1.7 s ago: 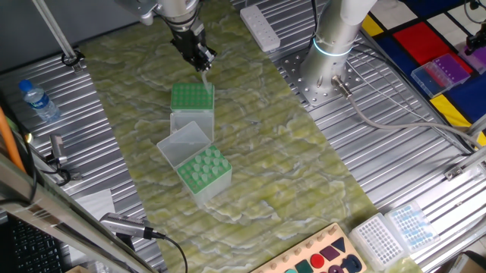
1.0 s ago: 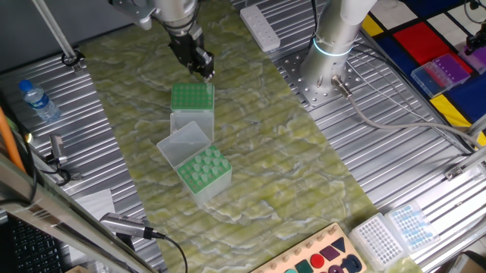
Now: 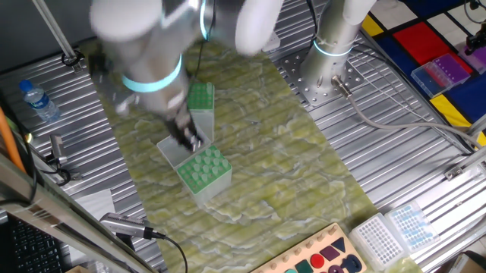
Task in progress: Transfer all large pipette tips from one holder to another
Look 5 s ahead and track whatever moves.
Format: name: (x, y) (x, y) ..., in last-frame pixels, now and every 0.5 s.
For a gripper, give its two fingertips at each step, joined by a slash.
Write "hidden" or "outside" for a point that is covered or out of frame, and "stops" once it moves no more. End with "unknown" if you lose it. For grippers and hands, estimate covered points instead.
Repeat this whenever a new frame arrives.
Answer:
large clear pipette tip: (200, 185) (200, 185) (200, 185) (200, 185) (200, 185) (200, 185) (200, 185) (199, 182) (196, 175) (193, 166) (185, 154)
gripper: (190, 146)/(190, 146) (189, 164)/(189, 164) (194, 170)/(190, 165) (195, 175)/(192, 169) (193, 181)/(190, 175) (196, 181)/(192, 175) (197, 180)/(194, 174) (196, 178)/(194, 175) (192, 169)/(190, 166) (188, 156)/(186, 153) (180, 144)/(177, 141)

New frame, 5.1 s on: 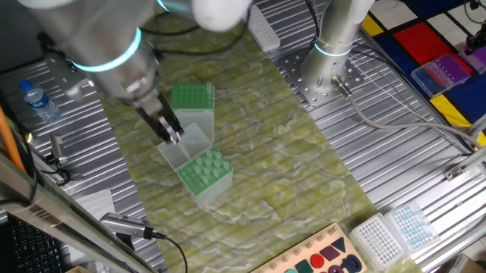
large clear pipette tip: (184, 151) (186, 118) (191, 88) (199, 81) (202, 83) (203, 84) (204, 85) (208, 92) (211, 99) stops
gripper: (177, 139)/(175, 136) (174, 106)/(172, 104) (185, 74)/(183, 72) (197, 68)/(195, 67) (198, 73)/(195, 71) (198, 74)/(195, 72) (201, 75)/(198, 73) (204, 76)/(201, 75) (207, 79)/(198, 74) (208, 95)/(198, 87) (205, 118)/(195, 109)

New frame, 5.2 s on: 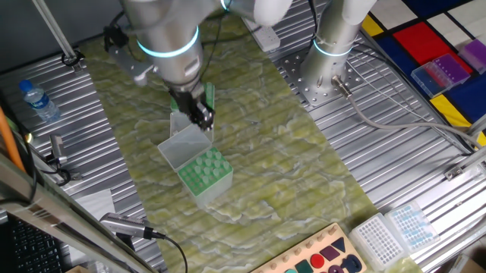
gripper: (204, 126)/(194, 117) (205, 146)/(195, 136) (206, 163)/(197, 152) (205, 168)/(196, 157) (203, 165)/(197, 160) (206, 167)/(194, 159) (212, 175)/(199, 167) (213, 179)/(201, 171) (214, 181)/(202, 173) (214, 181)/(202, 174) (211, 181)/(205, 177)

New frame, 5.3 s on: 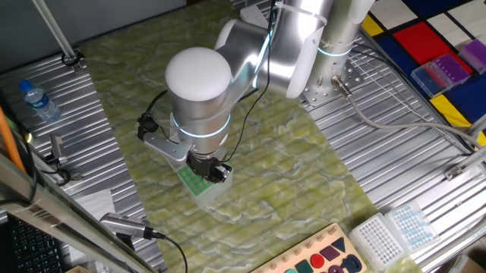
large clear pipette tip: (210, 188) (208, 185) (208, 180) (208, 179) (208, 176) (205, 168) (201, 158) (197, 136) (193, 112) (195, 95) (204, 90)
gripper: (211, 180)/(205, 177) (209, 177)/(206, 175) (208, 169)/(206, 167) (209, 169)/(206, 167) (210, 166)/(207, 164) (205, 158)/(202, 157) (197, 146)/(194, 144) (188, 112)/(185, 111) (185, 88)/(182, 87) (194, 81)/(191, 80) (203, 77)/(200, 76)

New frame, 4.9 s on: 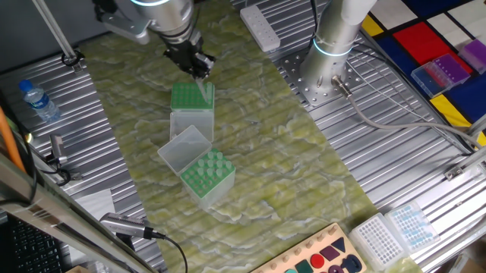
large clear pipette tip: (203, 90) (207, 90) (207, 91) (210, 102) hidden hidden (210, 104) (210, 104) (210, 104) (210, 104) hidden
gripper: (202, 78)/(199, 76) (205, 77)/(202, 76) (206, 79)/(203, 78) (208, 81)/(201, 79) (210, 93)/(197, 87) (208, 126)/(196, 119) (203, 155)/(193, 146) (203, 167)/(194, 156) (202, 172)/(193, 161) (202, 175)/(194, 164) (203, 177)/(194, 166)

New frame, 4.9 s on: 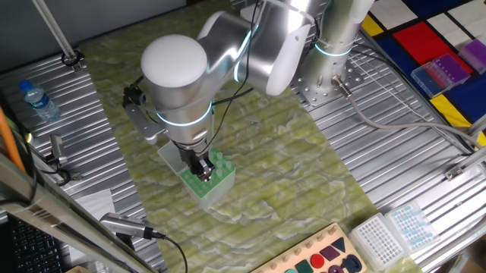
large clear pipette tip: (204, 181) (204, 181) (204, 181) (204, 179) (205, 174) (199, 160) (189, 139) (179, 118) (184, 94) (191, 83) (197, 82)
gripper: (202, 176)/(194, 166) (202, 175)/(196, 168) (202, 175)/(198, 170) (200, 171)/(198, 169) (201, 165)/(199, 162) (195, 159)/(192, 156) (185, 146)/(183, 143) (176, 110)/(173, 108) (177, 80)/(174, 79) (189, 73)/(186, 72) (196, 72)/(193, 72)

